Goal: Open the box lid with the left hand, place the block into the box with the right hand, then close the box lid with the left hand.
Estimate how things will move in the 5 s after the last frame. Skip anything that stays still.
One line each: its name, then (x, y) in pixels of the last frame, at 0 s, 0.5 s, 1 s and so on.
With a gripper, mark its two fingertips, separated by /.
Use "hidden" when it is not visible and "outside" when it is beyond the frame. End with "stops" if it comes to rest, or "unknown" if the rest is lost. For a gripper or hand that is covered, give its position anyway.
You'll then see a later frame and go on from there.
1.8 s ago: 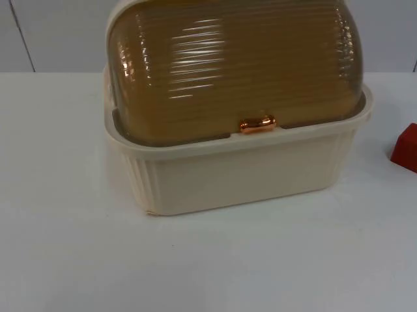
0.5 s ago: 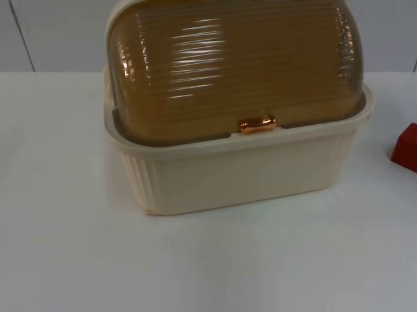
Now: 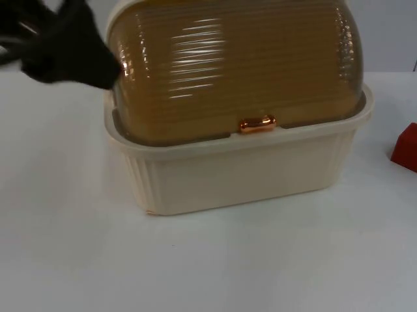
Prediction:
translucent brown ribbed box lid: (236, 69) (236, 69) (236, 69) (236, 69) (236, 69) (236, 69) (236, 69) (236, 69) (236, 69) (236, 63) (234, 47)
left gripper: (112, 84)/(120, 66) (232, 117)/(220, 94) (263, 132)/(257, 111) (271, 146)/(267, 116) (267, 156)/(260, 109) (269, 151)/(257, 89) (256, 141)/(244, 83) (256, 140)/(245, 85) (256, 139)/(246, 84) (254, 124)/(243, 68) (248, 97)/(239, 44)

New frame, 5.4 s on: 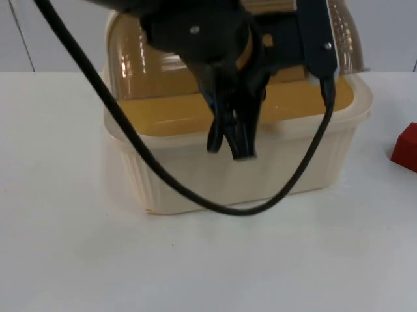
translucent brown ribbed box lid: (234, 41) (231, 24) stops
left gripper: (245, 88)/(238, 34) (223, 28)/(215, 4) (201, 24)/(188, 0) outside outside outside outside outside outside outside outside

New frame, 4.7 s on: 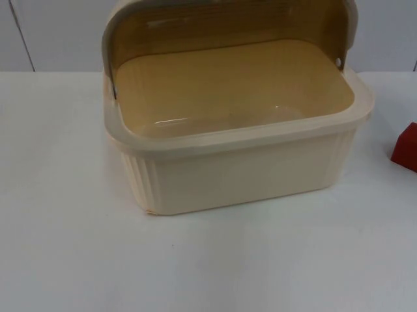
red block: (412, 148) (412, 148) (412, 148) (412, 148) (412, 148) (412, 148) (416, 109) hidden hidden hidden hidden
right gripper: outside outside (411, 117)/(416, 146) (400, 128)/(416, 157) (387, 137)/(416, 167) (392, 144)/(416, 163) (407, 103)/(416, 119) outside outside outside outside

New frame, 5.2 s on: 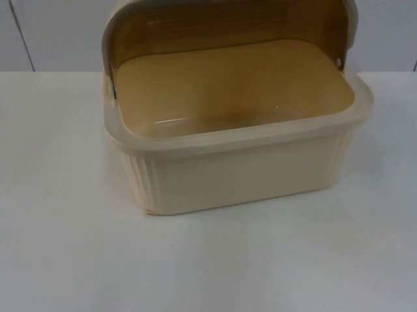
red block: hidden (280, 23) (266, 61) (265, 82) (272, 87) (253, 103) (227, 121) (201, 138) stops
right gripper: outside (251, 25)/(280, 11) (241, 66)/(266, 43) (242, 87)/(265, 64) (249, 93)/(272, 70) (258, 77)/(281, 51) (266, 55)/(291, 26) (275, 34)/(301, 0) outside outside outside

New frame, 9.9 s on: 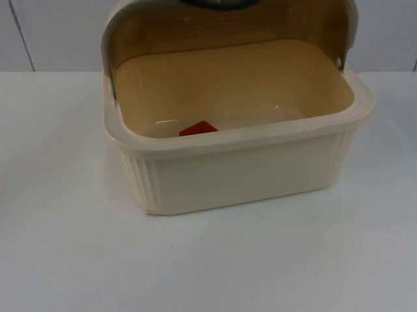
translucent brown ribbed box lid: (229, 23) (231, 21) (233, 28) (235, 50) (236, 65) (236, 69) stops
left gripper: outside outside (240, 21)/(225, 4) (242, 52)/(225, 22) (261, 41)/(243, 12) outside outside outside outside outside outside

